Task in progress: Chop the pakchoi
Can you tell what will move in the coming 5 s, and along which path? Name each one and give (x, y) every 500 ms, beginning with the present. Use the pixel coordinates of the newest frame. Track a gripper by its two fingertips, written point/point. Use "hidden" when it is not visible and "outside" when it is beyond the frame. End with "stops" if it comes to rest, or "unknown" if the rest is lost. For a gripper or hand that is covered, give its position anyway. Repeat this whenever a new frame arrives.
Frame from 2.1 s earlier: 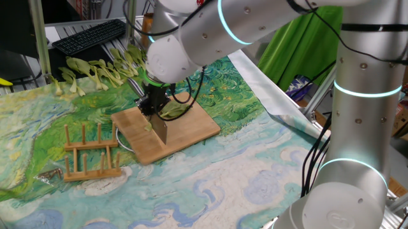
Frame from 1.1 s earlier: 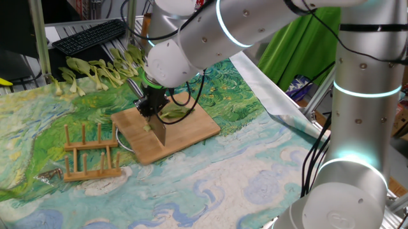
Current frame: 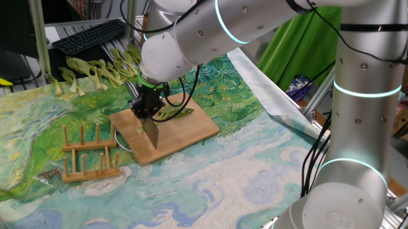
steel cleaver: (146, 123) (149, 119) (153, 117) (157, 115) (157, 115) (157, 117) (156, 118) stops
gripper: (142, 122)/(142, 121) (145, 118)/(145, 118) (149, 115)/(149, 115) (152, 114)/(152, 114) (152, 114)/(153, 114) (150, 117)/(150, 117) stops

